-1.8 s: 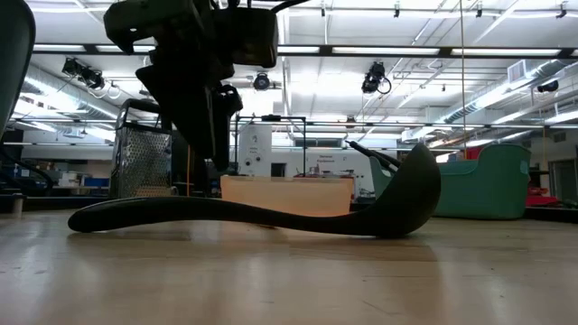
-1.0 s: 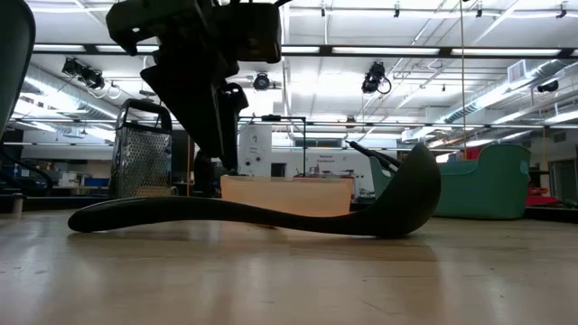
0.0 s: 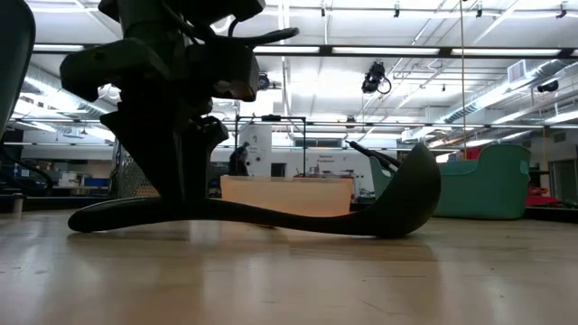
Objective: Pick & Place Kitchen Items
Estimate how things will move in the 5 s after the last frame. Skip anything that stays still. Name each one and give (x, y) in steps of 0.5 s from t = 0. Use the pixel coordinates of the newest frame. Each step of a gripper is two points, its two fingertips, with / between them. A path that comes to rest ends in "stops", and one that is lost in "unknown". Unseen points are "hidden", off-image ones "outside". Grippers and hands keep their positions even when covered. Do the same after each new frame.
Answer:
black ladle: (280, 213) (280, 213) (280, 213) (280, 213) (281, 213) (287, 215) (286, 214) (287, 201) (294, 168) (303, 100) (278, 21)
robot's left gripper: (200, 204)/(178, 202) (186, 220)/(163, 219) (182, 234)/(161, 234) (179, 235)/(162, 236) (183, 231)/(171, 231) (181, 231)/(170, 231) (177, 230)/(167, 230) (173, 221)/(162, 220) (173, 175)/(161, 170) (183, 110)/(170, 101) (183, 46)/(171, 35)

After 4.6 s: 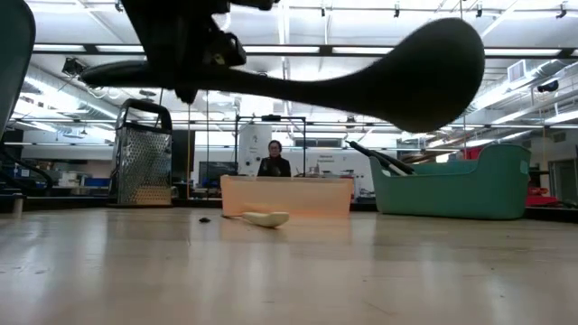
black ladle: (305, 85) (271, 5) (233, 0) (249, 0) (266, 0) hidden hidden hidden (168, 2) hidden hidden
robot's left gripper: (183, 101)/(171, 91) (180, 35)/(168, 24) (144, 14)/(129, 2) (127, 6)/outside outside outside outside outside outside outside outside

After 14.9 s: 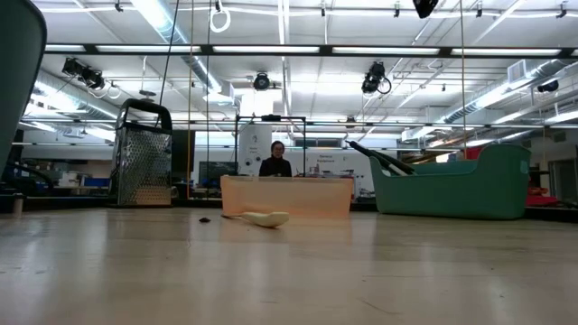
robot's left gripper: outside outside (205, 4)/(205, 4) (203, 24)/(203, 24) (215, 12)/(215, 12) (247, 19)/(247, 17) (268, 76)/(266, 68) (256, 104)/(254, 87) (262, 90)/(256, 75) (257, 95)/(248, 81) (254, 98)/(242, 81)
robot's right gripper: outside outside outside outside (416, 16)/(416, 16) outside outside outside outside outside outside

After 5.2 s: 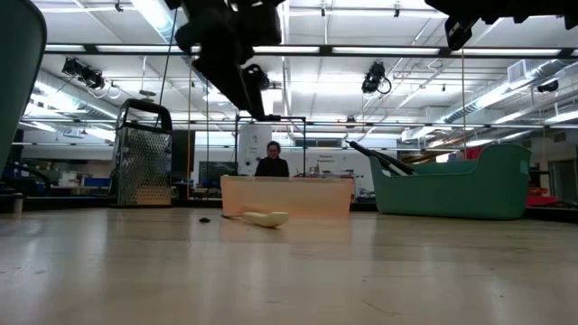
cream-handled utensil: (258, 218) (258, 218) (258, 218) (258, 218) (258, 218) (258, 218) (258, 218) (258, 218) (253, 218) (242, 218) (243, 218)
robot's left gripper: (260, 120)/(246, 108) (265, 159)/(238, 158) (276, 156)/(243, 158) (275, 159)/(240, 161) (283, 153)/(246, 153) (280, 187)/(239, 190) (277, 192)/(240, 194) (275, 195)/(241, 198) (269, 216)/(233, 219) (267, 218)/(233, 222) (264, 219)/(234, 222)

